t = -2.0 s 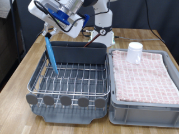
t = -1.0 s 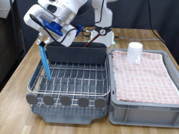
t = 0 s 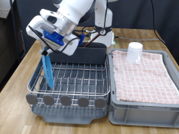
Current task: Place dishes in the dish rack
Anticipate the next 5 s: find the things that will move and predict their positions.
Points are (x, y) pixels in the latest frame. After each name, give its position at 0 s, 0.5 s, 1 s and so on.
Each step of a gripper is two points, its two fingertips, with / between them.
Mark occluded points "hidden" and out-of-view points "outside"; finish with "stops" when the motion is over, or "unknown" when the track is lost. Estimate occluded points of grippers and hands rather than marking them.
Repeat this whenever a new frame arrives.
gripper: (43, 55)/(43, 55) (44, 56)/(45, 56) (43, 55)/(50, 58) (40, 50)/(59, 57) (38, 36)/(61, 41) (40, 19)/(64, 23) (44, 9)/(69, 13) (61, 10)/(85, 14) (71, 11)/(94, 15) (96, 14)/(118, 16) (115, 15)/(135, 15)

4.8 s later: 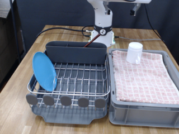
gripper: (108, 15)/(129, 16) (117, 16)/(137, 16) (133, 17)/(153, 17) (140, 22)/(159, 21) (135, 33)/(152, 32) (133, 43)/(149, 41) (132, 49)/(148, 48) (131, 54)/(147, 52) (130, 57)/(146, 55) (129, 59)/(145, 57) (130, 60)/(145, 58)

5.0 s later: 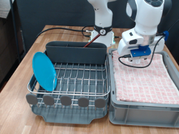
white mug: (135, 53) (134, 53) (133, 48) (128, 41) (123, 38) (120, 40) (117, 46) (115, 52) (113, 59) (110, 68) (109, 77)
gripper: (130, 60)/(145, 58) (135, 60)/(139, 59) (135, 56)/(137, 56) (131, 47)/(133, 47) (123, 43)/(125, 43) (121, 45)/(123, 45) (115, 51)/(117, 52) (114, 58)/(116, 58) (112, 64)/(114, 64) (109, 74)/(111, 74) (108, 83)/(110, 84)

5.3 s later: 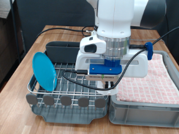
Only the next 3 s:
white mug: (108, 83) (105, 90) (103, 97) (102, 102) (102, 107) stops
gripper: (107, 88)/(109, 88) (105, 96)/(107, 96) (102, 102)/(105, 102) (101, 107)/(103, 107) (100, 107)/(108, 107) (95, 100)/(119, 99) (95, 90)/(121, 90)

